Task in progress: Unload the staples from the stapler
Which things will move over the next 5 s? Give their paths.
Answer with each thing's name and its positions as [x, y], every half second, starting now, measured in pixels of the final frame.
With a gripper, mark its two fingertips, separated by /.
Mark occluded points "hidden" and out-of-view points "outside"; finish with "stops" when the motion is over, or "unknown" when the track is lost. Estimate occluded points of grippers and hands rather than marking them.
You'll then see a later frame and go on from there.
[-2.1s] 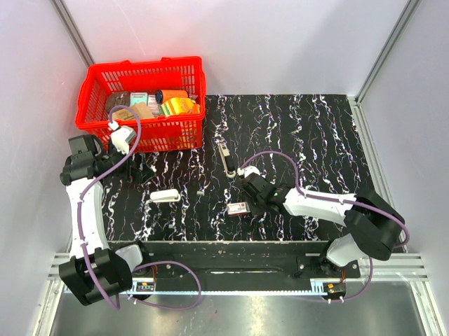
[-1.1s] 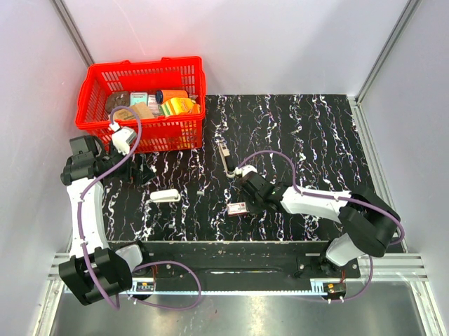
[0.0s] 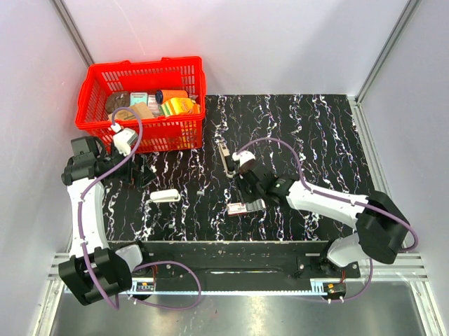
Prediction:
small silver staple strip: [201, 192] [201, 192] [201, 192] [201, 192] hidden hidden hidden [224, 127] [226, 129] [225, 134] [224, 135]
left gripper: [143, 188]/[156, 176] [163, 191]/[177, 181] [193, 199]/[208, 186] [195, 199]/[212, 191] [199, 195]/[208, 191] [199, 190]/[203, 189] [204, 174]/[207, 172] [225, 125]/[226, 122] [227, 127]/[229, 124] [226, 132]/[228, 129] [225, 132]/[227, 129]
right gripper: [243, 203]/[242, 198] [229, 192]/[226, 186] [242, 189]/[240, 182] [254, 193]/[251, 185] [258, 191]/[254, 182] [260, 189]/[256, 179] [258, 181]/[250, 167] [255, 174]/[239, 157] [248, 164]/[228, 146] [243, 153]/[227, 139] [230, 143]/[223, 136]

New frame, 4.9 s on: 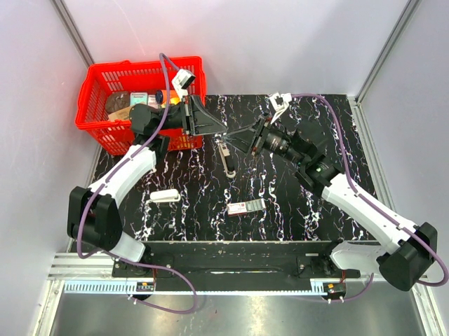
small silver staple strip: [224, 135] [224, 135] [234, 149] hidden hidden hidden hidden hidden hidden hidden hidden
left gripper: [225, 132]/[227, 129] [225, 132]/[227, 129] [207, 125]/[209, 122] [187, 157]/[201, 147] [192, 180]/[207, 173] [192, 181]/[207, 174] [192, 182]/[208, 176] stops
right gripper: [231, 144]/[223, 136] [227, 139]/[224, 134] [236, 152]/[235, 149] [258, 185]/[257, 182] [262, 202]/[260, 200] [260, 207]/[258, 204] stops

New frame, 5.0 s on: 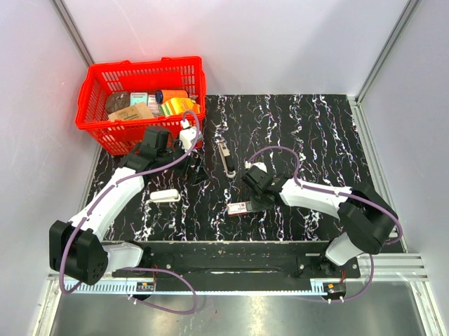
left gripper: [194, 185]/[209, 178] [194, 185]/[209, 178] [194, 185]/[209, 178] [194, 185]/[209, 178] [194, 185]/[208, 178] [198, 186]/[212, 180] [209, 189]/[222, 184] [218, 191]/[231, 186] [225, 194]/[237, 187] [237, 196]/[247, 191] [241, 199]/[251, 194]
right gripper: [257, 209]/[255, 206] [259, 208]/[257, 204] [259, 215]/[257, 209] [256, 214]/[254, 208] [255, 212]/[253, 206] [257, 210]/[254, 204] [259, 209]/[256, 202] [261, 207]/[258, 200] [265, 209]/[263, 200] stops

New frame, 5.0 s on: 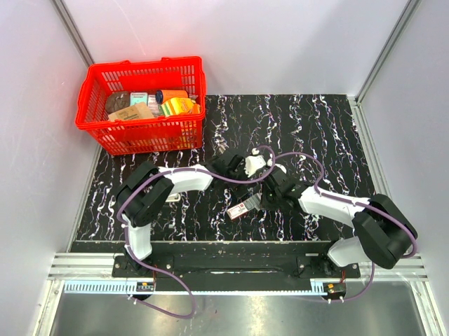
left gripper: [241, 200]/[251, 194] [242, 200]/[252, 194] [236, 193]/[247, 187] [223, 177]/[235, 173] [216, 176]/[229, 172] [214, 176]/[227, 172] [213, 177]/[227, 173] [212, 180]/[226, 176] [212, 180]/[226, 176] [212, 180]/[226, 176] [211, 190]/[225, 186]
right gripper: [263, 209]/[262, 200] [263, 209]/[262, 199] [260, 210]/[260, 198] [259, 211]/[258, 199] [257, 210]/[254, 200] [258, 209]/[255, 200] [258, 205]/[255, 199] [257, 204]/[255, 198] [257, 204]/[255, 199] [257, 204]/[254, 199] [271, 189]/[270, 183]

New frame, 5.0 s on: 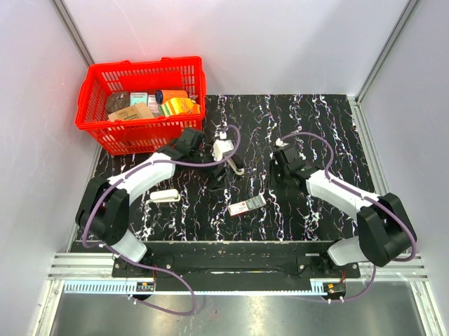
red and white staple box: [247, 205] [247, 205] [247, 206] [245, 205] [243, 205] [241, 203] [241, 203] [241, 203] [240, 201] stops
left gripper: [210, 190]/[225, 186] [214, 205]/[228, 201] [217, 214]/[230, 210] [219, 215]/[232, 209] [218, 214]/[231, 208] [218, 212]/[230, 207] [218, 212]/[231, 208] [217, 212]/[230, 207] [212, 209]/[225, 204] [209, 209]/[223, 203] [212, 209]/[230, 200]
right gripper: [272, 189]/[270, 183] [268, 197]/[267, 192] [266, 203]/[264, 198] [264, 204]/[263, 199] [263, 203]/[261, 198] [260, 200]/[258, 195] [260, 199]/[258, 194] [259, 199]/[258, 194] [259, 200]/[258, 195] [260, 196]/[259, 190] [258, 189]/[260, 183]

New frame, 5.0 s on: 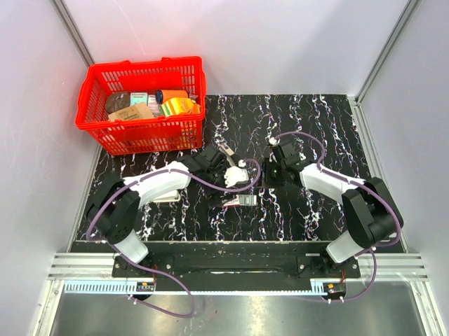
right gripper: [257, 188]/[260, 182] [255, 188]/[257, 181] [253, 188]/[253, 182] [248, 192]/[247, 185] [247, 195]/[246, 188] [250, 195]/[248, 188] [260, 203]/[260, 197] [259, 203]/[258, 199] [256, 203]/[255, 199] [253, 203]/[253, 199] [251, 203]/[251, 199]

